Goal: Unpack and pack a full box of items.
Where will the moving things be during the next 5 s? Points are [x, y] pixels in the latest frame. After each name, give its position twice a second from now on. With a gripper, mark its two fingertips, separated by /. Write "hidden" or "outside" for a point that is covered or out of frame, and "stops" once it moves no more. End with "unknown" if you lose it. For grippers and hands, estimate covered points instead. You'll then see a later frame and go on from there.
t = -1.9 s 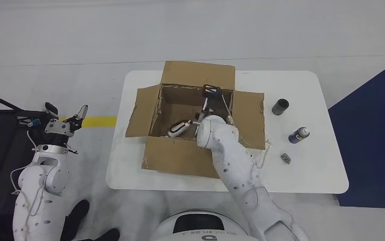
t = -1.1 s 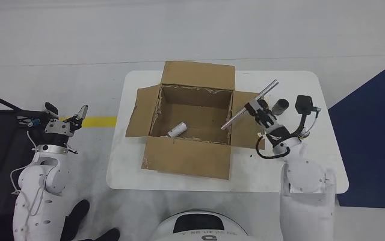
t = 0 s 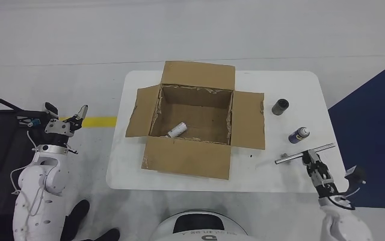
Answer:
metal rod: [305, 154] [301, 151] [297, 149] [293, 147] [290, 143] [289, 145] stops
robot's right gripper: [309, 151]/[309, 151] [304, 145]/[304, 146] [300, 147]/[300, 147] [298, 146]/[298, 147] [301, 144]/[301, 148] [307, 140]/[304, 149] [317, 133]/[308, 138] [215, 113]/[228, 111] [195, 118]/[213, 115] [165, 123]/[195, 115] [161, 137]/[190, 124]

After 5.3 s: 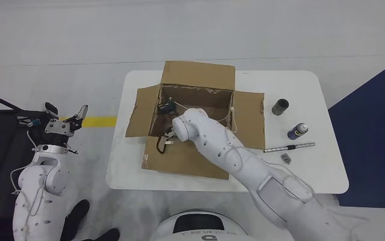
white spray bottle: [174, 132] [174, 131] [173, 130] [173, 128] [175, 129] [177, 130] [180, 130] [186, 128] [188, 122] [185, 119] [183, 119]
robot's right gripper: [162, 138]/[190, 124] [173, 124]/[203, 117] [171, 132]/[200, 124] [176, 126]/[195, 121] [195, 118]/[196, 118] [169, 132]/[189, 120] [169, 132]/[182, 123] [163, 124]/[188, 109] [176, 128]/[201, 115] [182, 124]/[195, 118] [182, 122]/[188, 119]

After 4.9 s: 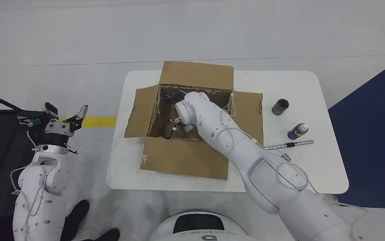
white spray bottle: [185, 121] [177, 110] [205, 95] [220, 97] [276, 114] [331, 133] [341, 142] [330, 149] [318, 152] [313, 150] [311, 149]
robot's right gripper: [179, 123]/[191, 117] [176, 113]/[181, 112] [202, 97]/[208, 97] [224, 97]/[230, 98] [266, 107]/[271, 108] [342, 137]/[347, 141] [339, 137]/[345, 140] [326, 147]/[332, 150] [319, 150]/[325, 152] [310, 147]/[320, 150] [303, 145]/[320, 152]

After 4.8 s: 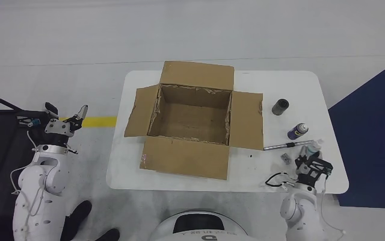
white spray bottle: [312, 149] [309, 149] [318, 158] [319, 158] [320, 157] [319, 157] [319, 157] [318, 157] [315, 158] [314, 157] [313, 153]
robot's right gripper: [307, 146]/[319, 150] [303, 146]/[321, 153] [318, 144]/[337, 156] [316, 144]/[334, 157] [324, 145]/[350, 165] [324, 145]/[351, 166] [324, 148]/[349, 166] [308, 152]/[340, 169] [301, 151]/[322, 160] [310, 157]/[320, 162] [311, 151]/[316, 156]

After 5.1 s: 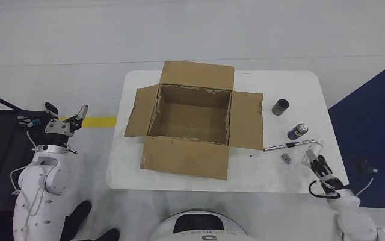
white spray bottle: [313, 152] [290, 140] [277, 123] [223, 114] [196, 118] [189, 129] [196, 131] stops
robot's right gripper: [310, 151]/[313, 155] [287, 139]/[289, 142] [274, 126]/[276, 129] [210, 110]/[217, 111] [192, 121]/[206, 121] [206, 124]/[234, 122] [269, 139]/[295, 148] [267, 147]/[293, 156] [276, 149]/[292, 156] [280, 151]/[287, 154] [287, 155]/[287, 155]

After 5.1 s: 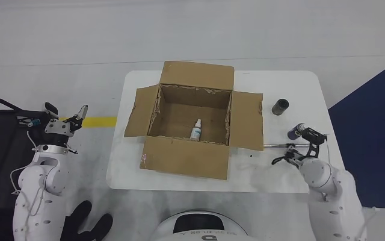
small gray metal part: [290, 151] [293, 130] [290, 120] [219, 115] [196, 114] [189, 116] stops
blue aerosol can: [298, 131] [298, 131] [298, 131] [298, 131] [298, 131] [298, 131] [298, 131] [298, 131] [299, 128] [301, 122] [303, 117]
robot's right gripper: [288, 153]/[289, 153] [293, 131]/[293, 131] [287, 124]/[287, 124] [219, 121]/[219, 121] [196, 118]/[196, 118] [195, 117]/[206, 118] [243, 112]/[253, 116] [287, 127]/[295, 135] [290, 123]/[319, 139] [289, 119]/[312, 131] [302, 122]/[302, 123]

